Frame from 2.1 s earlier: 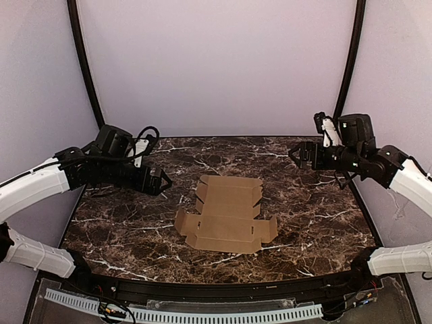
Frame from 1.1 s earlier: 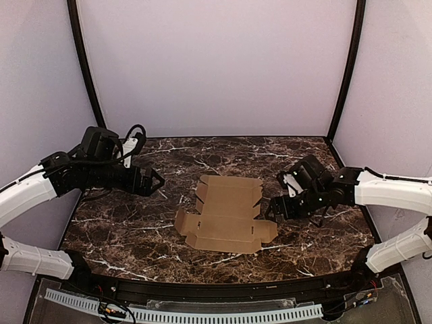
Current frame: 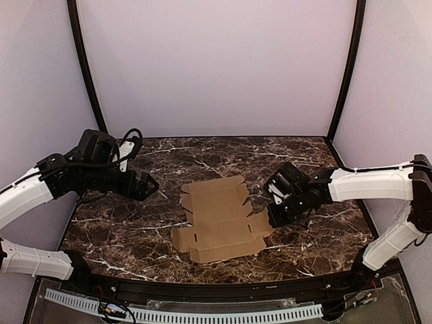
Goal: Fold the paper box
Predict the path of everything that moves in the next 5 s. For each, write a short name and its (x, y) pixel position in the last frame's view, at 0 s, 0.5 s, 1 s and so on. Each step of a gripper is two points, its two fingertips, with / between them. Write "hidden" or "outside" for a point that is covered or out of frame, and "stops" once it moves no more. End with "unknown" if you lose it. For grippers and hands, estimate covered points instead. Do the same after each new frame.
brown cardboard box: (220, 221) (203, 226) (216, 237) (225, 234) (224, 233) stops
robot's left gripper: (135, 178)/(158, 186) (130, 171)/(154, 182) (130, 172)/(154, 183) (133, 173)/(156, 184) (145, 178)/(167, 189) (178, 169)/(196, 180) (209, 170)/(222, 181) (216, 185)/(225, 192) (219, 188)/(223, 192) (222, 190)/(222, 190) (212, 191)/(213, 191)
robot's right gripper: (270, 222)/(270, 222) (254, 204)/(254, 204) (244, 193)/(244, 192) (233, 190)/(232, 189) (240, 174)/(237, 158) (272, 172)/(282, 156) (280, 173)/(297, 164) (278, 184)/(293, 177) (272, 189)/(287, 182) (270, 191)/(285, 185) (271, 186)/(288, 178)

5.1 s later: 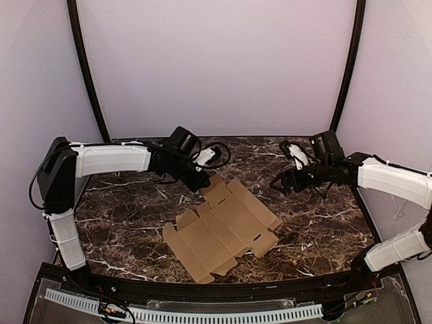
brown cardboard box: (223, 229) (223, 227) (227, 225) (226, 223) (226, 223) (224, 223) (223, 222) (223, 223) (223, 224) (219, 222) (214, 221)
robot's left gripper: (209, 185)/(209, 185) (195, 186)/(196, 186) (190, 186)/(191, 186) (189, 183)/(189, 183) (189, 183)/(189, 183) (189, 183)/(189, 183) (185, 182)/(187, 183) (179, 173)/(186, 177) (192, 171)/(192, 171) (194, 178)/(194, 178) (198, 181)/(198, 181)
robot's right gripper: (270, 185)/(286, 177) (259, 184)/(268, 178) (256, 195)/(262, 191) (256, 198)/(258, 196) (255, 197)/(257, 195) (256, 193)/(257, 192) (255, 194)/(255, 193) (250, 195)/(250, 195) (245, 195)/(245, 194) (242, 192)/(242, 191) (234, 192)/(234, 192)

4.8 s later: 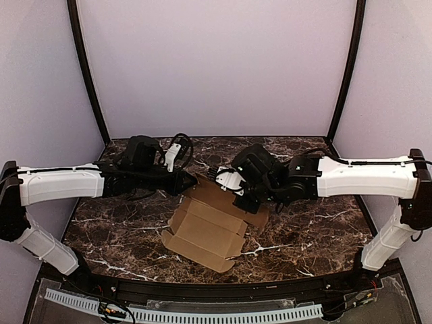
brown cardboard box: (215, 221) (212, 223) (215, 220) (215, 221) (212, 226) (211, 229) (212, 232) (213, 235) (214, 238) (215, 237) (219, 235)
robot's left gripper: (196, 181)/(197, 181) (199, 179)/(200, 180) (194, 183)/(195, 183) (182, 195)/(182, 196) (181, 200)/(181, 200) (186, 205)/(186, 205) (191, 212)/(191, 212) (194, 218)/(194, 218) (200, 226)/(200, 226) (197, 220)/(197, 220) (183, 190)/(184, 191)
robot's right gripper: (234, 192)/(235, 191) (233, 193)/(233, 193) (236, 190)/(236, 189) (237, 193)/(237, 193) (238, 197)/(238, 197) (237, 199)/(238, 199) (238, 201)/(239, 201) (239, 204)/(240, 204) (240, 207)/(241, 206) (241, 206)/(242, 205) (242, 201)/(242, 200)

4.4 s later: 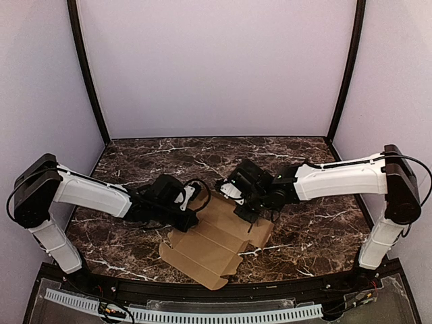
brown cardboard box: (215, 238) (218, 235) (222, 233) (226, 230) (229, 227) (229, 229) (229, 232) (229, 232) (228, 232) stops
robot's left gripper: (197, 222)/(198, 222) (184, 192)/(185, 192) (164, 186)/(167, 186) (156, 200)/(167, 203) (167, 204)/(179, 209) (177, 206)/(187, 212) (180, 207)/(188, 213) (182, 205)/(191, 211) (183, 209)/(191, 215) (181, 214)/(189, 221) (182, 214)/(189, 220)
robot's right gripper: (241, 206)/(241, 205) (242, 201)/(242, 200) (239, 199)/(239, 198) (242, 198)/(242, 198) (240, 196)/(240, 196) (238, 199)/(238, 198) (238, 200)/(238, 200) (239, 200)/(239, 199) (237, 201)/(237, 201) (235, 202)/(235, 202) (234, 206)/(234, 206)

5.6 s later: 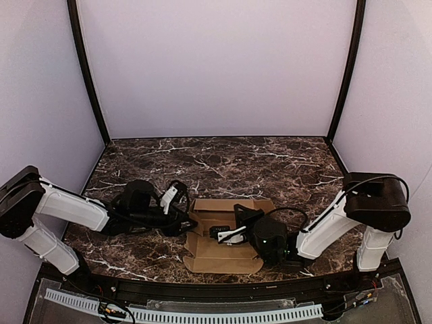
brown cardboard box: (225, 235) (223, 234) (222, 233) (219, 232) (216, 233) (214, 235) (219, 235) (223, 240) (226, 245) (227, 248) (229, 250)
robot's left gripper: (191, 218)/(197, 224) (192, 217)/(199, 223) (195, 213)/(201, 218) (195, 211)/(201, 214) (197, 209)/(199, 211) (198, 208)/(199, 209) (203, 204)/(204, 205) (216, 208)/(216, 209) (223, 215)/(223, 216) (224, 217)/(225, 217) (224, 217)/(226, 220)
robot's right gripper: (235, 207)/(235, 206) (235, 207)/(235, 206) (234, 208)/(234, 207) (233, 208)/(233, 208) (233, 209)/(233, 208) (225, 221)/(228, 209) (219, 218)/(232, 192) (239, 188)/(246, 181) (234, 196)/(234, 196) (225, 203)/(225, 203) (222, 206)/(222, 206)

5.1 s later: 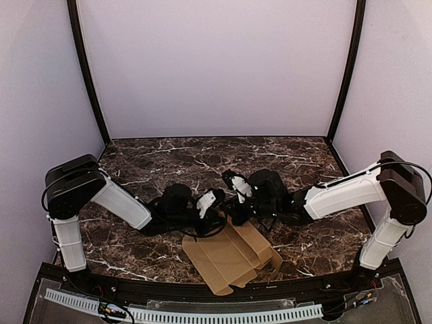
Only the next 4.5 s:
brown cardboard box: (230, 251) (230, 251) (229, 250) (229, 248) (224, 251) (217, 256) (212, 259) (206, 260) (199, 261) (202, 260)
robot's left gripper: (224, 218)/(226, 222) (227, 218)/(229, 221) (230, 217)/(230, 218) (229, 216)/(230, 217) (229, 219)/(230, 220) (232, 222)/(232, 223) (234, 220)/(234, 221) (232, 222)/(232, 223) (228, 226)/(227, 227) (228, 224)/(228, 224)
robot's right gripper: (220, 208)/(220, 208) (220, 208)/(220, 208) (220, 208)/(221, 208) (225, 202)/(233, 198) (238, 214)/(249, 207) (257, 206)/(257, 206) (246, 224)/(246, 223) (240, 227)/(240, 227) (233, 232)/(233, 232) (236, 228)/(236, 228)

